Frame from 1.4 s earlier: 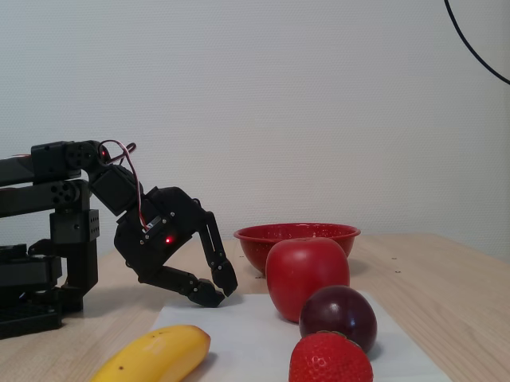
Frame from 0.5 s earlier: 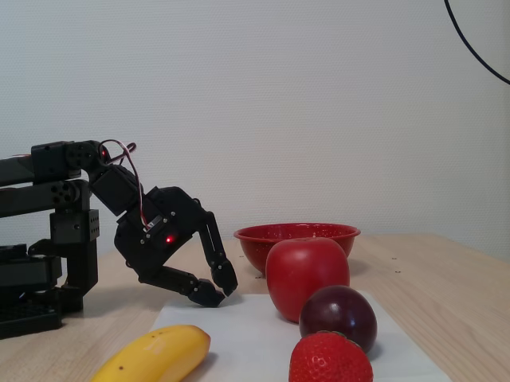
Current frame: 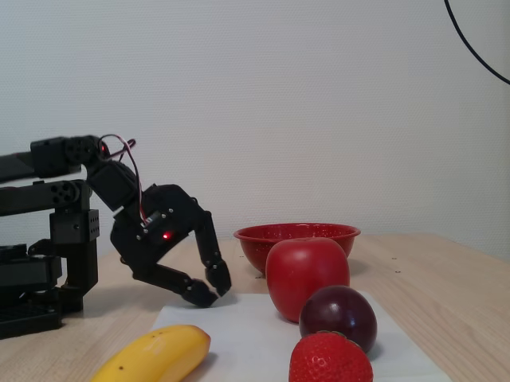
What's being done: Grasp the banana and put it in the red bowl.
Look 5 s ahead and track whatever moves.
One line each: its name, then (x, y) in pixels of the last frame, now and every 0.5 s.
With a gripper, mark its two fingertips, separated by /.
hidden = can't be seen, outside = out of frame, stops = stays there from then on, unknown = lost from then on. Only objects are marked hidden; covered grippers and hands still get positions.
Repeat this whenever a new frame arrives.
yellow banana: (145, 369) (145, 369) (145, 369) (145, 369) (145, 369) (145, 369) (145, 369) (145, 369) (145, 369) (140, 371) (122, 368)
black robot gripper: (214, 302)/(223, 294) (188, 276)/(200, 270) (162, 249)/(176, 245) (133, 231)/(152, 228) (98, 237)/(128, 234) (61, 287)/(123, 283) (39, 333)/(150, 331) (41, 364)/(173, 367) (52, 379)/(182, 380) (66, 380)/(174, 380) (66, 380)/(162, 380)

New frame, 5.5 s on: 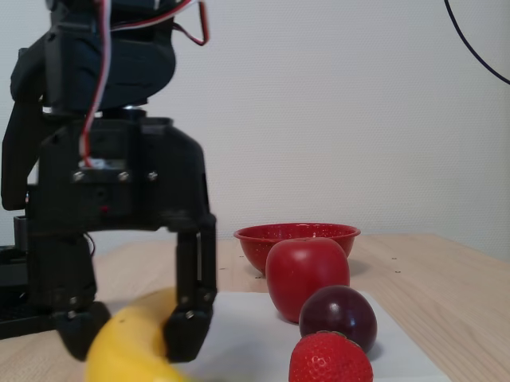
yellow banana: (139, 346) (255, 163) (302, 151) (322, 147) (306, 158) (300, 174) (293, 190) (288, 205) (285, 220) (283, 228) (283, 228)
black robot gripper: (84, 357)/(178, 360) (192, 219)/(273, 199) (248, 195)/(305, 169) (276, 180)/(315, 154) (264, 183)/(297, 164) (257, 195)/(290, 179) (251, 208)/(282, 194) (250, 213)/(279, 201) (254, 214)/(279, 203) (263, 204)/(281, 196) (276, 175)/(287, 169)

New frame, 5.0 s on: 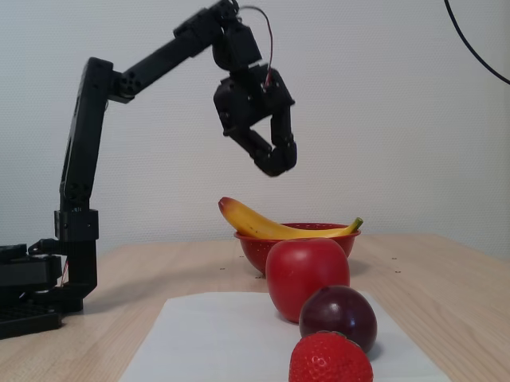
black robot gripper: (276, 175)/(287, 169) (258, 170)/(271, 164) (240, 183)/(253, 177) (227, 223)/(238, 216) (240, 254)/(250, 245) (243, 286)/(251, 276) (222, 301)/(230, 293) stops

